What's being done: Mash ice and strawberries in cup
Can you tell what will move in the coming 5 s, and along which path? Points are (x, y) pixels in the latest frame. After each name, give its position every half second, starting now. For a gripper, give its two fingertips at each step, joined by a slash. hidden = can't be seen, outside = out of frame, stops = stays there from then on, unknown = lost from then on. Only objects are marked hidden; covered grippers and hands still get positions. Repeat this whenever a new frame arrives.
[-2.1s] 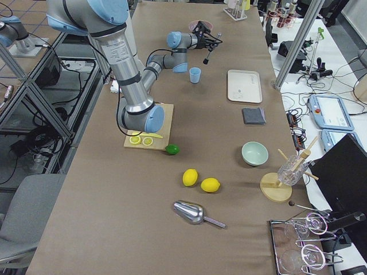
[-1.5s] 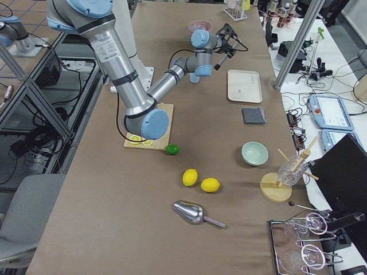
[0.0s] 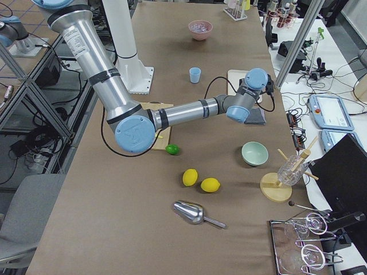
robot's right gripper: (242, 95)/(243, 100) (238, 111)/(239, 116) (232, 121)/(232, 126) (226, 128)/(227, 133) (222, 135)/(223, 139) (221, 137)/(221, 141) (220, 134)/(221, 142) (228, 127)/(229, 143) (240, 114)/(240, 131) (251, 111)/(250, 130) (260, 116)/(258, 135)

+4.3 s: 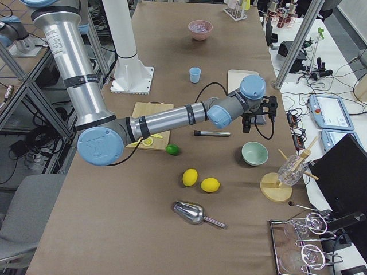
robot's left gripper: outside outside outside outside outside outside/(231, 4) outside/(229, 6) outside outside outside outside/(224, 0)
robot's right gripper: (246, 111)/(246, 129) (257, 114)/(256, 133) (256, 117)/(255, 135) (241, 115)/(241, 131) (231, 111)/(232, 126) (223, 113)/(223, 128) (221, 116)/(221, 131) (220, 114)/(220, 129) (216, 119)/(215, 134) (216, 129)/(216, 144) (220, 151)/(220, 167)

